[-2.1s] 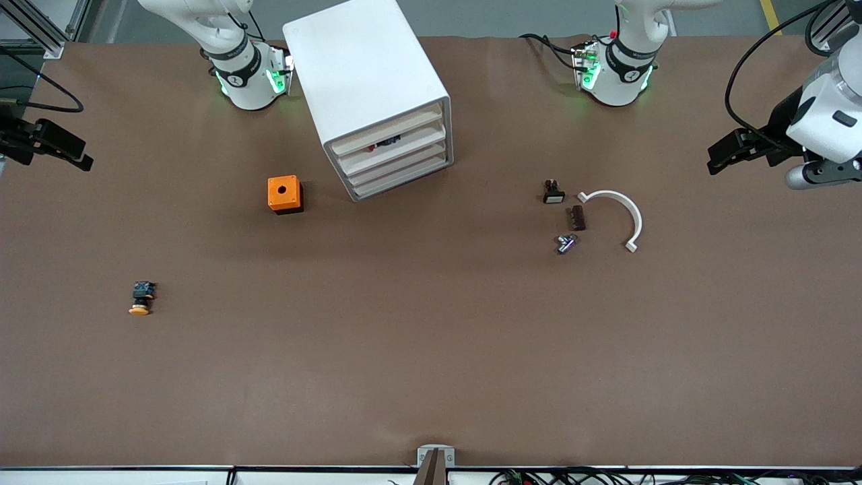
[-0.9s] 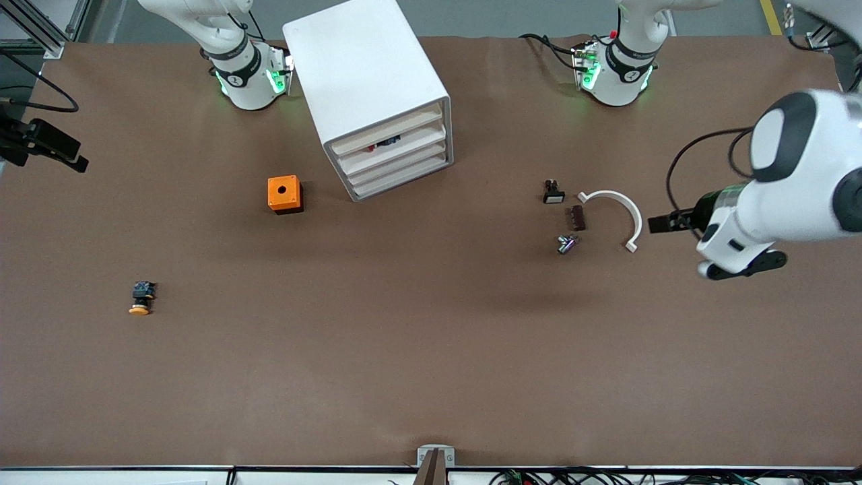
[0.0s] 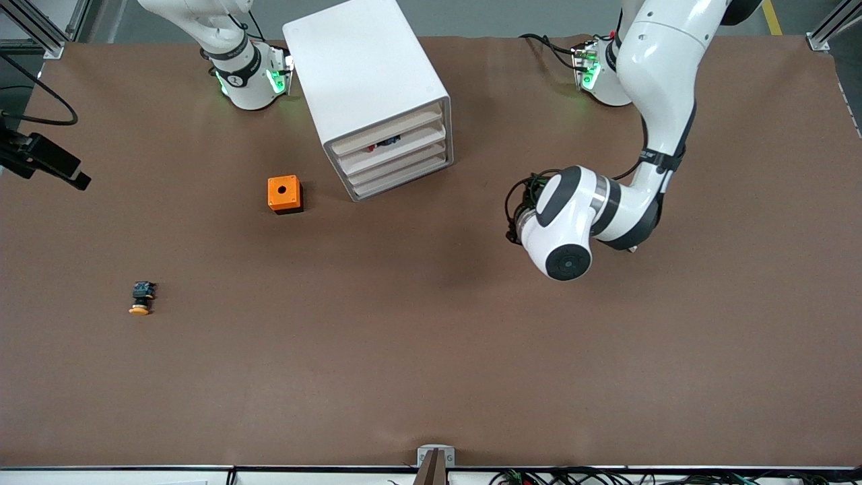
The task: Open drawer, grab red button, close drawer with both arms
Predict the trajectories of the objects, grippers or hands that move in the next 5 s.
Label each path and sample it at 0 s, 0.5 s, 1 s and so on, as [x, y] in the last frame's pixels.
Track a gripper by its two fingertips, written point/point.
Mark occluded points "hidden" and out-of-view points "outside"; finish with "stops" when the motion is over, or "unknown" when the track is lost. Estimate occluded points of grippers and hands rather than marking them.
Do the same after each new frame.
white drawer: [370, 89] [370, 89] [370, 89] [370, 89] [370, 89] [374, 97] [386, 125] [398, 153] [404, 167] stops
red push button: [385, 141] [385, 141] [385, 141] [385, 141] [385, 141] [388, 148] [398, 170] [407, 191] [409, 203] stops
robot's left gripper: [511, 217]/[525, 182] [469, 192]/[477, 160] [435, 168]/[435, 149] [418, 149]/[416, 134] [413, 139]/[412, 127] [418, 145]/[417, 142] [434, 172]/[433, 169] [447, 193]/[446, 187] [497, 240]/[501, 207] [526, 252]/[533, 216] [564, 267]/[577, 229]
robot's right gripper: [36, 175]/[87, 185] [111, 190]/[154, 212] [196, 213]/[233, 243] [238, 202]/[276, 231] [242, 203]/[279, 232] [273, 192]/[307, 222] [330, 173]/[358, 207] [375, 170]/[401, 201] [396, 173]/[420, 203] [390, 185]/[410, 217] [402, 184]/[423, 215]

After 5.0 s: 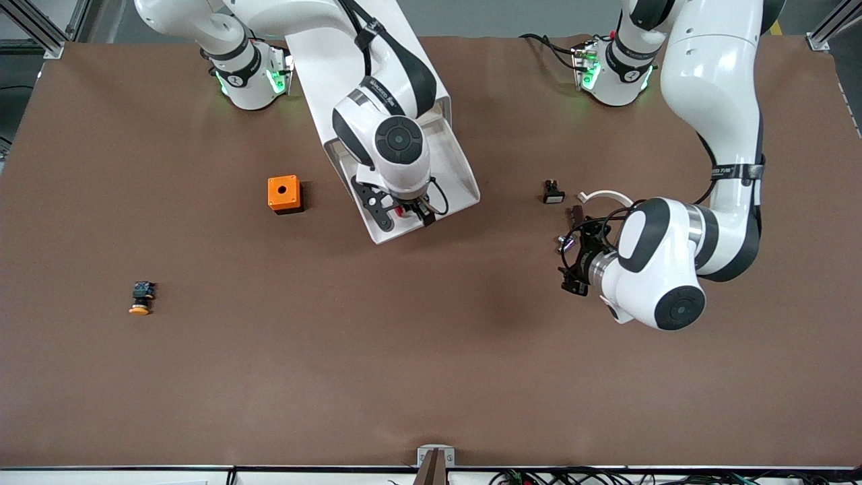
red push button: [409, 205] [409, 205] [408, 208] [360, 212] [260, 236] [175, 274] [161, 293] [174, 300] [180, 302] stops
robot's left gripper: [562, 267]/[575, 228] [598, 269]/[627, 234] [637, 247]/[679, 221] [649, 215]/[696, 191] [643, 213]/[692, 192] [643, 213]/[691, 192] [642, 214]/[691, 193] [639, 217]/[686, 195] [571, 257]/[616, 243] [538, 275]/[582, 273] [504, 278]/[544, 279]
robot's right gripper: [401, 184]/[422, 215] [407, 188]/[423, 212] [410, 194]/[419, 208] [364, 192]/[375, 208] [260, 215]/[277, 225] [167, 261]/[187, 264] [158, 281]/[177, 283] [171, 292]/[188, 294] [181, 296]/[197, 298] stops

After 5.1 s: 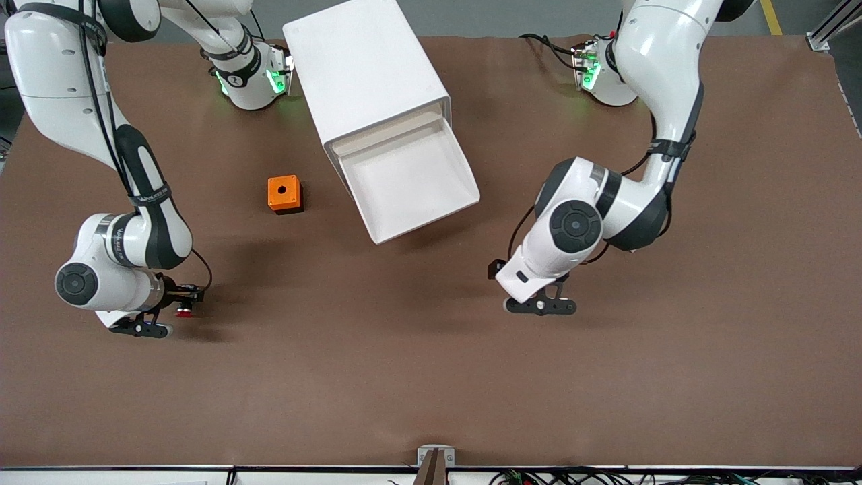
white drawer: [404, 168] [404, 168] [404, 168] [395, 149] [385, 127] [372, 93] stops
robot's left gripper: [500, 278]/[541, 279] [491, 276]/[531, 278] [471, 267]/[509, 267] [428, 235]/[465, 232] [404, 200]/[439, 193] [385, 168]/[419, 161] [395, 187]/[429, 178] [510, 282]/[546, 263] [634, 273]/[675, 252] [709, 213]/[761, 204] [713, 173]/[766, 167]
robot's right gripper: [180, 293]/[196, 295] [179, 296]/[199, 298] [163, 290]/[199, 294] [126, 260]/[170, 264] [83, 200]/[134, 204] [57, 172]/[110, 174] [49, 171]/[103, 174] [39, 170]/[94, 173] [35, 170]/[91, 173] [34, 170]/[90, 173] [28, 170]/[85, 172]

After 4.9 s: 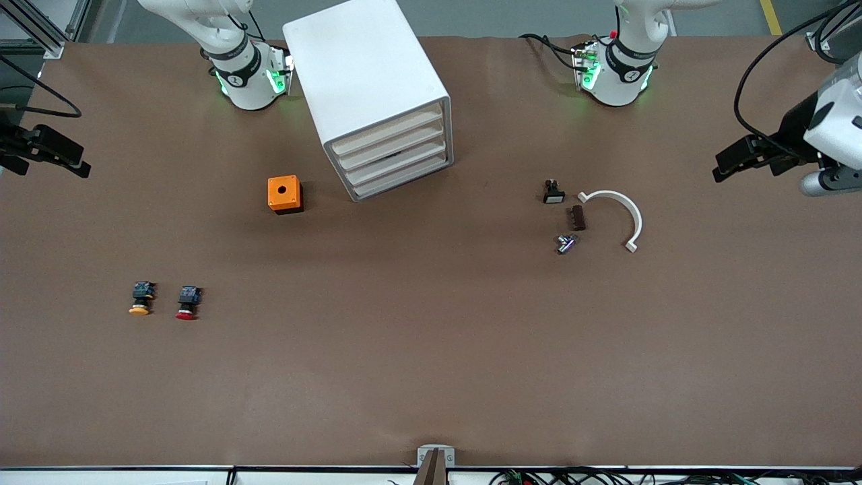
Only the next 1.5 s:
robot's left gripper: [717, 178]/[769, 172] [711, 170]/[763, 164] [730, 158]/[786, 152] [730, 157]/[787, 151]

